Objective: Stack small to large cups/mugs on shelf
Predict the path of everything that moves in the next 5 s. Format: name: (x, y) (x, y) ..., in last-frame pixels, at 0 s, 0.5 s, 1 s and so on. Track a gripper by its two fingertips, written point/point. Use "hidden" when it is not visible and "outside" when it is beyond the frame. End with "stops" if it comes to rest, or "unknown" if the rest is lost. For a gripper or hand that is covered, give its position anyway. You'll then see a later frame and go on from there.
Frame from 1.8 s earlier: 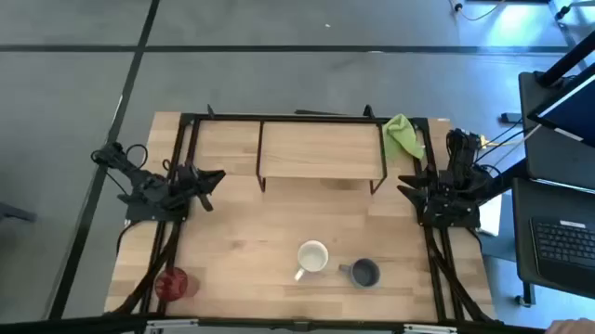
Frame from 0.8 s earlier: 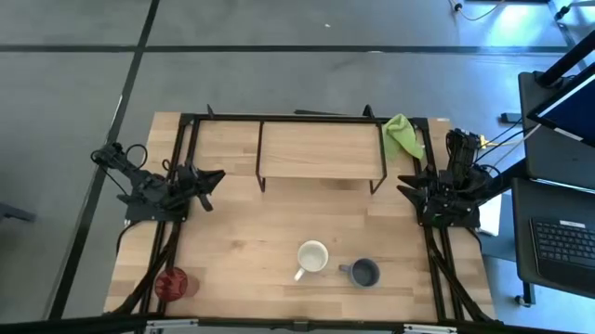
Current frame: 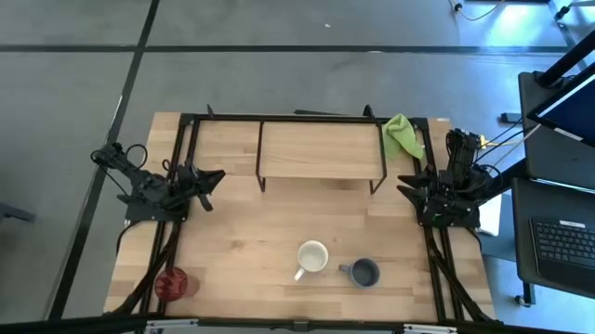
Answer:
robot's right gripper: (397, 186)/(398, 177) (411, 185)/(406, 175) (430, 194)/(421, 183) (424, 185)/(415, 177) (407, 185)/(406, 174) (410, 185)/(410, 170) (394, 205)/(396, 193) (385, 238)/(390, 226) (373, 255)/(385, 242) (376, 275)/(387, 261) (367, 274)/(377, 259)

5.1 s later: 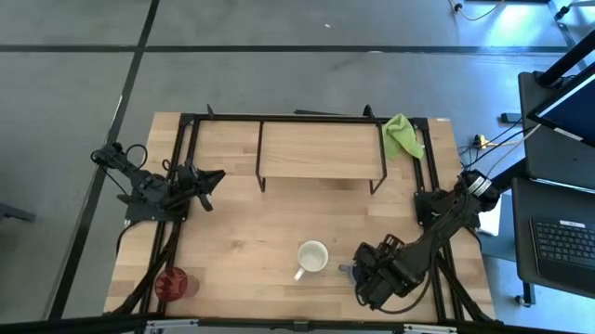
robot's right gripper: (367, 274)/(375, 258) (365, 264)/(378, 252) (360, 247)/(378, 244) (360, 271)/(380, 270) (354, 285)/(373, 284) (358, 282)/(372, 280) (345, 249)/(360, 250) (367, 241)/(379, 231) (378, 258)/(381, 242) (369, 266)/(368, 250) (359, 265)/(357, 250)

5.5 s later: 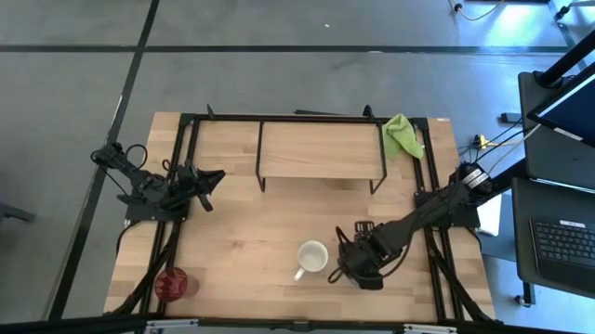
gray mug: (363, 273) (363, 273) (363, 273) hidden hidden hidden (326, 144) (331, 146) (329, 150) stops
robot's right gripper: (362, 267)/(360, 252) (363, 264)/(363, 252) (363, 259)/(363, 258) (363, 254)/(363, 254) (368, 221)/(369, 220) (345, 167)/(346, 166) (340, 136)/(340, 136) (344, 143)/(344, 143) (336, 143)/(340, 140) (325, 133)/(330, 130) (317, 137)/(318, 136)

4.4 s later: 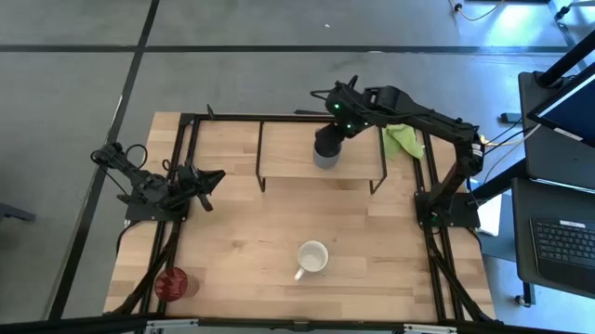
robot's right gripper: (328, 136)/(333, 132) (319, 134)/(322, 132) (317, 152)/(317, 152) (321, 155)/(321, 155) (338, 150)/(346, 145) (323, 151)/(336, 147) (317, 164)/(322, 157) (320, 163)/(326, 150) (318, 159)/(325, 147) stops

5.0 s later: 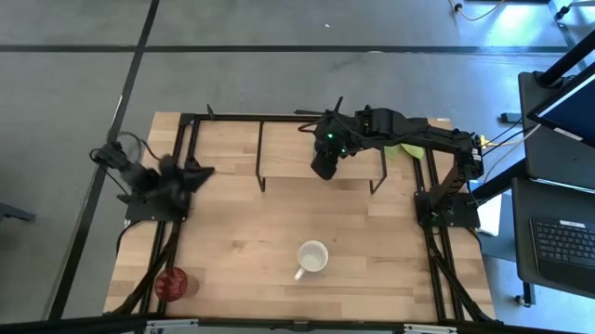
robot's left gripper: (215, 169)/(215, 171) (224, 174)/(224, 175) (256, 140)/(256, 140) (303, 126)/(303, 126) (318, 111)/(318, 111) (322, 121)/(322, 121) (317, 134)/(317, 134) (309, 137)/(309, 137) (304, 140)/(304, 140) (315, 134)/(315, 134) (312, 141)/(312, 141)
robot's right gripper: (317, 158)/(325, 146) (322, 145)/(331, 132) (352, 130)/(367, 121) (357, 129)/(372, 123) (356, 136)/(371, 133) (356, 134)/(371, 132) (357, 132)/(372, 130) (351, 144)/(366, 141) (351, 140)/(366, 138) (349, 146)/(363, 144) (347, 151)/(362, 149)

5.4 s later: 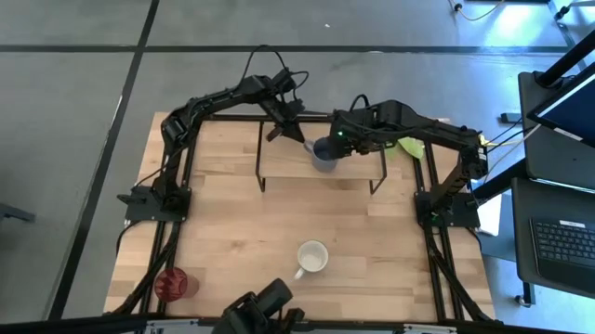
gray mug: (324, 154) (323, 155) (321, 155) (318, 154) (317, 154) (315, 154) (312, 154) (310, 154) stops
robot's left gripper: (304, 143)/(304, 143) (311, 138)/(311, 138) (308, 143)/(308, 143) (303, 148)/(303, 148) (298, 152)/(298, 152) (297, 151)/(297, 151) (295, 154)/(295, 155) (292, 158)/(292, 158) (293, 161)/(292, 161) (293, 161)/(293, 161) (294, 167)/(294, 167)
robot's right gripper: (345, 149)/(359, 147) (343, 155)/(357, 152) (340, 158)/(354, 155) (338, 151)/(352, 147) (335, 141)/(348, 138) (338, 154)/(351, 149) (330, 152)/(343, 148) (328, 145)/(341, 142) (332, 143)/(345, 139) (323, 153)/(335, 149) (322, 149)/(334, 146)

